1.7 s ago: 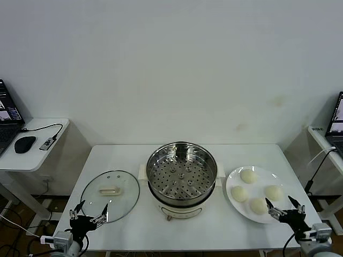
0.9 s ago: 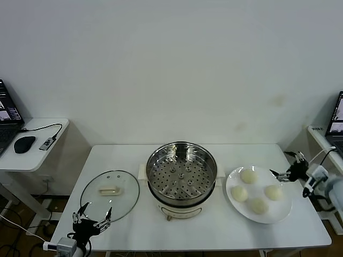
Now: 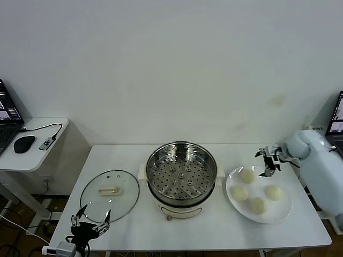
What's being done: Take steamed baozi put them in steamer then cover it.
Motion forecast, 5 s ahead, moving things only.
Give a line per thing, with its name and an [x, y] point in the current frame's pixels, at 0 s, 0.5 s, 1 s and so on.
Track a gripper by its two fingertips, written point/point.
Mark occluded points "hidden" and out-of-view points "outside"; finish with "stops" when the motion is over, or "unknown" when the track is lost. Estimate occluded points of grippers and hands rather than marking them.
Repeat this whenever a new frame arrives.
white baozi: [248, 176] [248, 176] [248, 176] [248, 176] [249, 173] [240, 153] [215, 138] [184, 132] [181, 142] [179, 151] [179, 157]
robot's right gripper: [250, 161]/[255, 178] [246, 167]/[251, 183] [246, 170]/[252, 186] [246, 170]/[251, 184] [249, 167]/[253, 179] [234, 139]/[238, 152] [190, 127]/[198, 139] [174, 134]/[187, 141] [171, 145]/[186, 148] [171, 154]/[186, 157] [171, 159]/[185, 162]

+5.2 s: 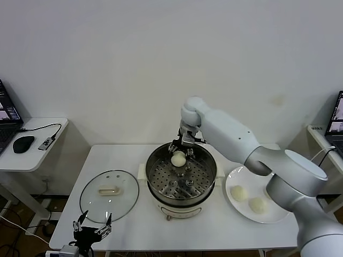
white baozi: [239, 193] [239, 193] [239, 193] [239, 193] [239, 193] [239, 193] [239, 193] [239, 193] [239, 193] [242, 186] [226, 157]
robot's left gripper: [89, 209]/[113, 212] [92, 211]/[116, 214] [95, 209]/[118, 212] [96, 208]/[119, 212] [97, 211]/[119, 215] [97, 212]/[119, 216] [98, 214]/[120, 218] [99, 214]/[120, 219] [99, 215]/[121, 219] [100, 211]/[122, 215] [93, 207]/[116, 211]
robot's right gripper: [170, 159]/[185, 162] [167, 148]/[186, 155] [195, 129]/[209, 146] [237, 144]/[242, 164] [241, 167]/[244, 185] [239, 180]/[243, 198] [239, 184]/[244, 202] [238, 187]/[242, 204] [239, 189]/[241, 202] [242, 176]/[244, 188] [220, 144]/[222, 156]

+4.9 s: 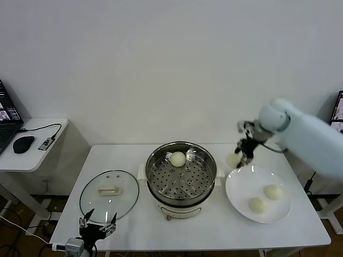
white baozi: [234, 160] [194, 145] [166, 161] [164, 167] [163, 172] [161, 177] stops
robot's left gripper: [95, 207]/[117, 212] [89, 206]/[112, 209] [90, 203]/[113, 207] [92, 204]/[115, 207] [92, 204]/[115, 207] [92, 204]/[116, 207] [89, 206]/[113, 209] [91, 210]/[114, 212] [92, 213]/[114, 215] [94, 215]/[116, 217] [95, 215]/[117, 218]
robot's right gripper: [227, 148]/[229, 160] [187, 145]/[190, 157] [165, 161]/[167, 173] [161, 170]/[163, 182] [161, 166]/[164, 184] [178, 150]/[183, 168] [224, 149]/[230, 168] [251, 171]/[258, 190] [256, 187]/[263, 206] [256, 195]/[263, 214] [256, 197]/[263, 216]

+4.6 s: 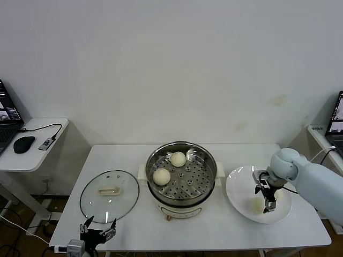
white baozi: [259, 206] [260, 203] [262, 201] [257, 198] [229, 189] [201, 180] [178, 175] [178, 184] [178, 190] stops
robot's left gripper: [95, 215]/[117, 218] [95, 215]/[117, 218] [95, 216]/[117, 218] [94, 213]/[116, 215] [88, 211]/[110, 212] [83, 211]/[106, 212] [80, 211]/[104, 211] [82, 210]/[105, 211] [83, 211]/[106, 212] [86, 210]/[109, 211] [90, 208]/[113, 210]
robot's right gripper: [256, 195]/[263, 214] [256, 197]/[263, 216] [258, 199]/[263, 213] [257, 183]/[261, 197] [220, 145]/[228, 157] [175, 158]/[189, 166] [168, 178]/[184, 180] [170, 189]/[186, 189] [168, 192]/[187, 192] [176, 164]/[197, 175] [235, 150]/[244, 170]

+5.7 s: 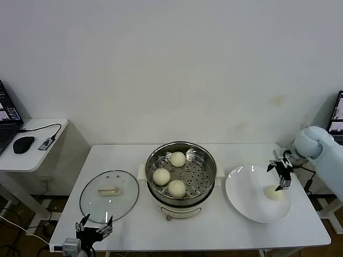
white baozi: [274, 192] [274, 192] [274, 192] [274, 192] [270, 185] [256, 169] [231, 167] [206, 165] [196, 169] stops
robot's left gripper: [91, 213]/[113, 215] [90, 216]/[113, 218] [91, 217]/[113, 218] [91, 216]/[113, 218] [92, 215]/[114, 216] [87, 208]/[109, 210] [84, 206]/[107, 208] [82, 206]/[105, 208] [83, 207]/[106, 208] [85, 206]/[108, 207] [86, 202]/[108, 203]
robot's right gripper: [268, 174]/[275, 192] [268, 183]/[275, 201] [269, 184]/[276, 202] [271, 184]/[276, 199] [270, 182]/[274, 194] [249, 155]/[253, 168] [214, 147]/[219, 160] [196, 157]/[201, 169] [194, 165]/[199, 177] [194, 159]/[201, 176] [199, 130]/[198, 149]

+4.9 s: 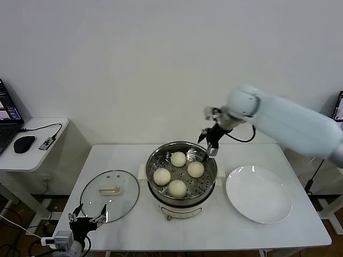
robot's left gripper: [84, 203]/[107, 203] [87, 195]/[109, 196] [84, 182]/[106, 186] [79, 173]/[98, 183] [90, 173]/[100, 185] [97, 179]/[104, 193] [100, 177]/[107, 191] [100, 173]/[107, 186] [101, 172]/[108, 185] [102, 172]/[108, 183] [104, 178]/[106, 181]
robot's right gripper: [198, 140]/[200, 159] [227, 105]/[213, 121] [264, 131]/[245, 135] [282, 161]/[262, 159] [288, 169]/[268, 166] [290, 172]/[270, 169] [290, 175]/[270, 172] [290, 176]/[270, 173] [290, 177]/[270, 174] [292, 178]/[272, 175] [293, 180]/[273, 177]

